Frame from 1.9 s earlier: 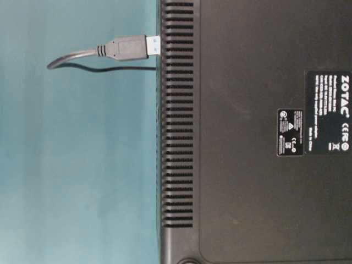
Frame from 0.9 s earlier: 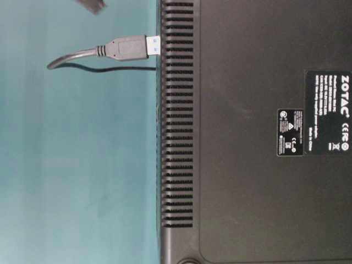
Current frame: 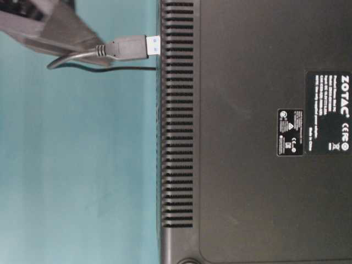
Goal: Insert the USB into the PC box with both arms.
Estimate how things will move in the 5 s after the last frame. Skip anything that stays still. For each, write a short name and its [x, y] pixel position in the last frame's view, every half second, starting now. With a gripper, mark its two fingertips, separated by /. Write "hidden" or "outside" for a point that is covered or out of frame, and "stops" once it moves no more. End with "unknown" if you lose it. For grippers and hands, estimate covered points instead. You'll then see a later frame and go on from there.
dark grey USB plug: [130, 48] [130, 48] [130, 48] [112, 61] [106, 86] [114, 111] [121, 115] [129, 118] [129, 115] [135, 117] [137, 117]
black robot gripper: [98, 45]/[111, 60] [115, 48]/[130, 63] [126, 48]/[133, 59] [107, 62]/[112, 67] [101, 88]/[105, 89] [112, 114]/[114, 113] [120, 117]/[120, 116] [128, 120]/[127, 118] [128, 117]/[127, 115] [135, 119]/[133, 117] [138, 121]/[135, 118]

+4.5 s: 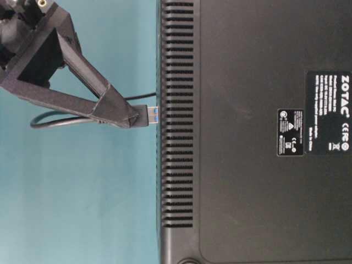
dark grey USB plug: [135, 117] [137, 117] [138, 118] [138, 118] [137, 117] [137, 119] [138, 117] [140, 115] stops
black robot gripper: [135, 119]/[133, 117] [138, 121]/[135, 118] [140, 122]/[137, 120] [131, 124]/[131, 120] [119, 127]/[122, 120] [108, 129]/[112, 124] [105, 125]/[109, 121] [109, 121]/[113, 117] [114, 120]/[117, 116] [117, 120]/[120, 116] [118, 121]/[121, 117]

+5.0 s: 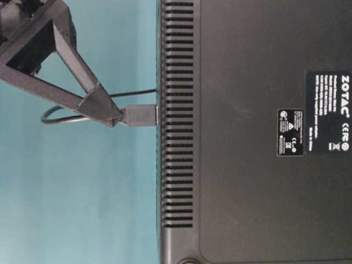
black robot gripper: [118, 121]/[121, 117] [119, 121]/[121, 117] [120, 122]/[122, 117] [120, 123]/[123, 118] [120, 122]/[124, 118] [116, 118]/[120, 113] [96, 96]/[100, 93] [75, 75]/[79, 73] [52, 60]/[56, 57] [37, 44]/[42, 42] [42, 35]/[48, 33]

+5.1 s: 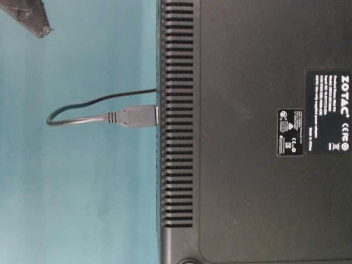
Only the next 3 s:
black robot gripper: [43, 34]/[49, 31] [44, 32]/[50, 30] [46, 31]/[52, 29] [49, 22]/[54, 20] [50, 16]/[56, 14] [58, 12]/[64, 10] [66, 9]/[72, 7]

